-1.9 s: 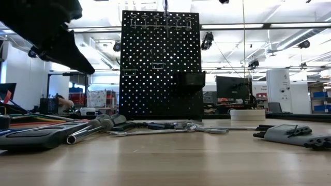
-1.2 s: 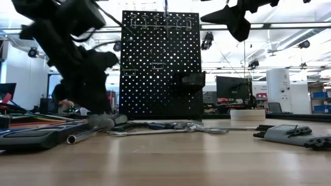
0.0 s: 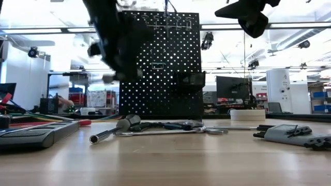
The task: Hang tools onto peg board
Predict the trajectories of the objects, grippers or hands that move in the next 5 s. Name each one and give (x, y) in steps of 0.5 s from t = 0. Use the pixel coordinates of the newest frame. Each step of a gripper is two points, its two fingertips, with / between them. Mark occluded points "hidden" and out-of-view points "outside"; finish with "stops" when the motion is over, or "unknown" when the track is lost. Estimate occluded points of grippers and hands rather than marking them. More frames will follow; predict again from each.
slim nut driver with black and grey handle: (105, 79) (110, 11) hidden (126, 1) (132, 1) (136, 2) (136, 4) (135, 8) (134, 12) stops
robot's left gripper: (128, 79)/(133, 79) (120, 2)/(126, 2) outside outside outside outside outside (135, 3)/(141, 1) (134, 2)/(140, 0) outside outside
robot's right gripper: outside/(216, 14) (219, 1)/(217, 15) (217, 5)/(216, 16) (218, 9)/(218, 18) (222, 14)/(222, 21) (223, 24)/(223, 29) (222, 26)/(222, 30) (222, 26)/(222, 30) (222, 26)/(222, 30) (216, 24)/(216, 28) (205, 62)/(208, 66)

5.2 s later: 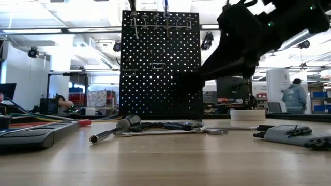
thick nut driver with black and grey handle: (117, 128) (117, 128) (117, 128) (117, 128) (110, 125) (104, 104) (118, 62) (132, 20) (141, 2) stops
long silver tool case with black ends: (33, 135) (33, 135) (33, 135) (33, 135) (30, 135) (25, 134) stops
black-handled pliers: (152, 126) (152, 126) (152, 126) (152, 126) (146, 126) (137, 127) stops
robot's left gripper: outside (124, 56)/(131, 47) (131, 106)/(142, 101) (123, 117)/(141, 118) (125, 124)/(135, 125) (116, 135)/(125, 137) (138, 84)/(145, 82) outside outside outside outside
robot's right gripper: (199, 73)/(203, 78) (214, 53)/(216, 63) (232, 62)/(234, 69) (241, 78)/(243, 83) (249, 80)/(250, 86) (253, 80)/(254, 84) (252, 79)/(253, 84) (250, 77)/(251, 81) (250, 77)/(251, 81) (249, 78)/(249, 80) (239, 80)/(240, 82)

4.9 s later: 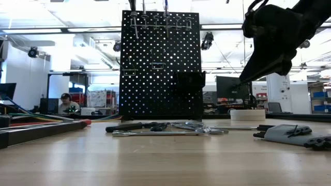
thick nut driver with black and grey handle: (144, 3) (145, 3) (145, 4) (145, 7) (144, 13) stops
robot's left gripper: outside outside outside outside outside outside outside outside (58, 58)/(49, 52) (24, 112)/(18, 111) (11, 133)/(3, 136)
robot's right gripper: (241, 80)/(242, 82) (236, 78)/(237, 80) (234, 78)/(234, 79) (233, 77)/(234, 78) (233, 77)/(233, 78) (233, 76)/(233, 78) (234, 70)/(234, 73) (221, 50)/(221, 56) stops

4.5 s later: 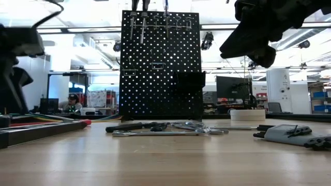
robot's left gripper: (24, 112)/(18, 111) (11, 133)/(3, 136) (8, 134)/(1, 139) (17, 117)/(17, 117) (46, 69)/(46, 69) (4, 109)/(5, 109) (4, 130)/(9, 130) (10, 136)/(10, 136) (63, 75)/(63, 74) (42, 75)/(42, 75) outside
robot's right gripper: (221, 51)/(222, 56) (222, 51)/(223, 56) (222, 51)/(223, 55) (222, 51)/(223, 55) (213, 34)/(213, 41) (205, 71)/(208, 79) (202, 63)/(204, 70) (203, 63)/(205, 70) (202, 62)/(204, 69) (183, 26)/(185, 39) (103, 56)/(106, 64)

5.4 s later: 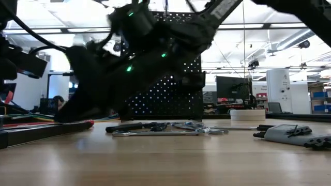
long silver tool case with black ends: (27, 134) (37, 136) (47, 137) (47, 137) (47, 137) (49, 138) (69, 138) (93, 137) (116, 136) (140, 136) (145, 136)
silver combination wrench: (160, 133) (160, 133) (160, 133) (160, 133) (160, 133) (160, 133) (160, 133) (169, 133) (181, 133) (193, 133) (197, 134)
black-handled pliers: (137, 127) (137, 127) (137, 127) (137, 127) (137, 127) (137, 127) (137, 127) (143, 126) (151, 126) (160, 126) (163, 126)
robot's left gripper: outside (16, 123)/(16, 123) (56, 100)/(56, 100) (60, 123)/(60, 123) (57, 140)/(57, 140) (61, 143)/(61, 143) (66, 142)/(66, 142) (86, 131)/(86, 131) (108, 133)/(108, 133) (93, 113)/(93, 113) (54, 65)/(54, 65)
robot's right gripper: (57, 113)/(60, 115) (74, 125)/(77, 125) (115, 84)/(116, 86) (128, 67)/(129, 71) (118, 70)/(120, 74) (121, 109)/(124, 111) (97, 119)/(105, 128) (100, 121)/(118, 136) (101, 112)/(139, 138) (113, 126)/(146, 142) (119, 130)/(151, 143)

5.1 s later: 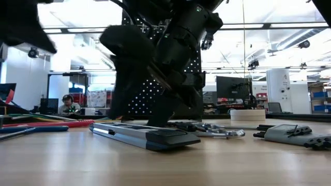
long silver tool case with black ends: (145, 136) (138, 136) (120, 137) (124, 137) (133, 134) (140, 95) (163, 34) (192, 27) (197, 36) (204, 33) (211, 28)
robot's left gripper: (57, 52)/(57, 52) (65, 33)/(65, 33) (68, 14)/(68, 14) (61, 10)/(61, 10) (58, 21)/(58, 21) (55, 10)/(55, 10) outside (100, 37)/(113, 30) (143, 17)/(153, 17) outside (153, 6)/outside
robot's right gripper: (125, 135)/(156, 143) (118, 125)/(145, 127) (97, 102)/(127, 105) (87, 136)/(121, 133) (117, 142)/(135, 138) (125, 116)/(135, 114) (156, 17)/(166, 17) (185, 31)/(196, 30) (189, 34)/(200, 34) (192, 26)/(204, 26) (200, 10)/(211, 12)

